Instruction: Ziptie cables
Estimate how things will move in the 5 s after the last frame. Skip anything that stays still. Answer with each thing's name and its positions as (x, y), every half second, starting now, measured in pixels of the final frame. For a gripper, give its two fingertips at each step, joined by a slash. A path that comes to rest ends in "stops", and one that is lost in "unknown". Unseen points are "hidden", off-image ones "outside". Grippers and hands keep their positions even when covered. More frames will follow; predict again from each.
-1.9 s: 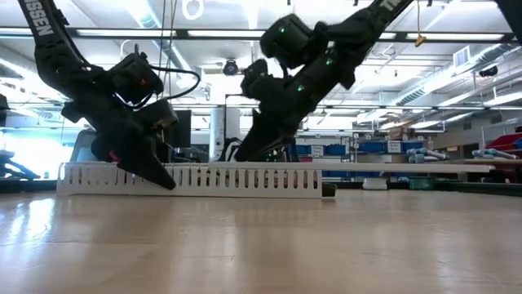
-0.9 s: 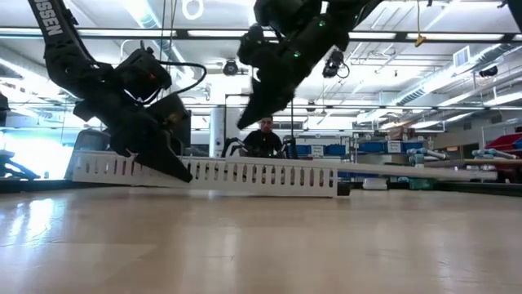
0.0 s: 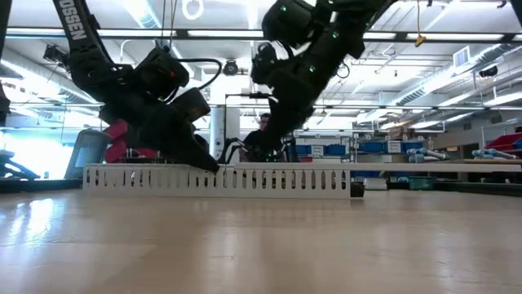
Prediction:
robot's left gripper: (226, 174)/(219, 169) (224, 174)/(219, 170) (225, 174)/(220, 170) (225, 175)/(219, 170) (225, 175)/(219, 170) (224, 174)/(220, 170) (228, 170)/(220, 169) (227, 180)/(218, 179) (236, 179)/(227, 179) stops
robot's right gripper: (259, 148)/(259, 148) (243, 161)/(243, 161) (206, 109)/(206, 109) (253, 127)/(253, 127) (252, 176)/(252, 176) (225, 150)/(225, 150) (245, 123)/(245, 123) (261, 138)/(261, 138) (269, 145)/(269, 145) (267, 159)/(267, 159) (228, 145)/(228, 145)

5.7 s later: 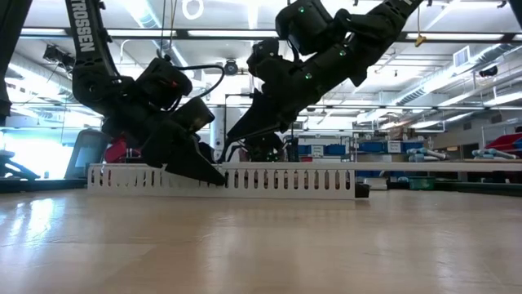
white slotted cable duct: (221, 180) (210, 180) (203, 180) (203, 179) (202, 179) (199, 180) (197, 180) stops
long white duct cover: (376, 166) (364, 166) (354, 166) (345, 166) (334, 166) (331, 167) (328, 167) (322, 167) (317, 167) stops
robot's left gripper: (233, 184)/(225, 182) (219, 177)/(209, 174) (205, 179)/(195, 178) (204, 179)/(197, 177) (207, 175)/(200, 172) (202, 185)/(191, 179) (189, 193)/(178, 192) (195, 176)/(189, 176) (195, 176)/(189, 175) (167, 152)/(158, 153) (163, 164)/(153, 168)
robot's right gripper: (229, 136)/(229, 136) (235, 144)/(235, 144) (238, 147)/(238, 147) (227, 176)/(227, 176) (204, 135)/(204, 135) (205, 136)/(205, 136) (212, 140)/(212, 140) (209, 139)/(209, 139) (213, 138)/(213, 138) (211, 137)/(211, 137) (207, 132)/(207, 132)

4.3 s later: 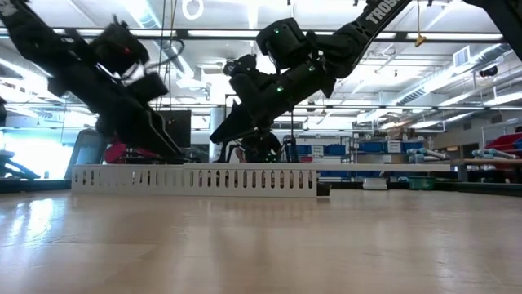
long white duct cover: (316, 167) (316, 167) (316, 167) (314, 167) (313, 167) (312, 167) (304, 167) (303, 167) (288, 167) (281, 167) (281, 167)
robot's left gripper: (182, 157)/(175, 158) (164, 158)/(156, 161) (165, 173)/(157, 179) (170, 176)/(162, 180) (172, 174)/(164, 177) (171, 175)/(164, 178) (172, 174)/(165, 177) (173, 173)/(165, 176) (172, 174)/(165, 176) (172, 174)/(165, 177) (166, 163)/(159, 165)
robot's right gripper: (212, 139)/(212, 139) (208, 133)/(208, 133) (206, 132)/(206, 132) (218, 151)/(218, 151) (207, 174)/(207, 174) (192, 124)/(192, 124) (188, 174)/(188, 174) (209, 137)/(209, 137) (172, 166)/(172, 166) (166, 115)/(166, 115) (177, 129)/(177, 129)

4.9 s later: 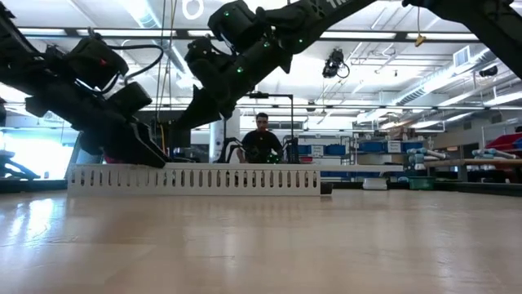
white slotted cable duct: (193, 180) (193, 180) (197, 179) (201, 179) (206, 177) stops
long white duct cover: (281, 167) (281, 167) (276, 167) (270, 167) (269, 166) (268, 166) (267, 167) (267, 167) (267, 167) (253, 167) (251, 167)
robot's left gripper: (171, 163)/(165, 165) (149, 172)/(142, 173) (145, 186)/(139, 187) (155, 184)/(150, 185) (160, 179)/(153, 181) (161, 177)/(152, 174) (141, 173)/(132, 168) (135, 185)/(127, 181) (136, 182)/(129, 181) (137, 181)/(131, 181) (139, 180)/(133, 179)
robot's right gripper: (176, 129)/(176, 129) (177, 129)/(177, 129) (195, 157)/(195, 157) (162, 152)/(162, 152) (171, 114)/(171, 114) (173, 119)/(173, 119) (174, 121)/(174, 121) (188, 141)/(188, 141) (196, 156)/(196, 156) (161, 172)/(161, 172) (149, 125)/(149, 125)

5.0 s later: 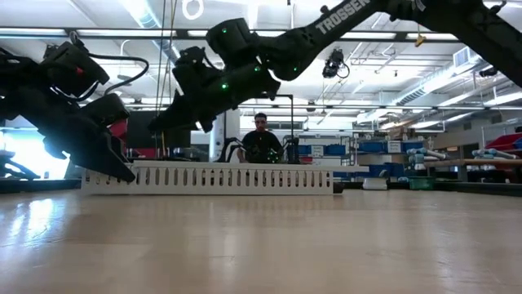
white slotted cable duct: (207, 179) (211, 180) (211, 180) (211, 180) (211, 180) (214, 180) (224, 180) (246, 180) (303, 176) stops
long white duct cover: (251, 167) (255, 167) (255, 167) (255, 167) (255, 167) (258, 167) (268, 167) (287, 167) (343, 165) stops
robot's left gripper: (139, 180)/(133, 179) (156, 157)/(147, 150) (141, 148)/(132, 142) (132, 159)/(124, 151) (130, 166)/(120, 160) (128, 168)/(119, 161) (139, 173)/(133, 169) (164, 174)/(160, 172) (220, 166)/(220, 165) (226, 159)/(225, 157) (221, 180)/(219, 179)
robot's right gripper: (149, 125)/(149, 125) (151, 116)/(151, 116) (159, 129)/(159, 129) (158, 130)/(158, 130) (158, 131)/(158, 131) (169, 144)/(169, 144) (184, 142)/(184, 142) (270, 132)/(270, 132) (282, 135)/(282, 135) (279, 130)/(279, 130) (272, 150)/(272, 150)

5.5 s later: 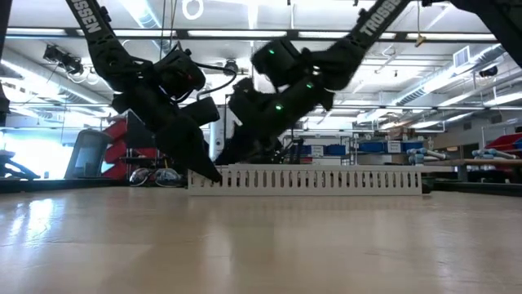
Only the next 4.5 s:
robot's left gripper: (221, 184)/(219, 183) (221, 184)/(220, 183) (222, 183)/(221, 182) (222, 183)/(221, 182) (226, 179)/(225, 177) (229, 174)/(229, 172) (229, 174)/(230, 171) (219, 152)/(218, 147) (199, 162)/(198, 156) (193, 185)/(188, 184)
robot's right gripper: (218, 167)/(218, 167) (236, 129)/(236, 129) (227, 176)/(227, 176) (213, 117)/(213, 117) (240, 118)/(240, 118) (246, 118)/(246, 118) (245, 118)/(245, 118) (247, 121)/(247, 121) (256, 134)/(256, 134) (253, 130)/(253, 130)

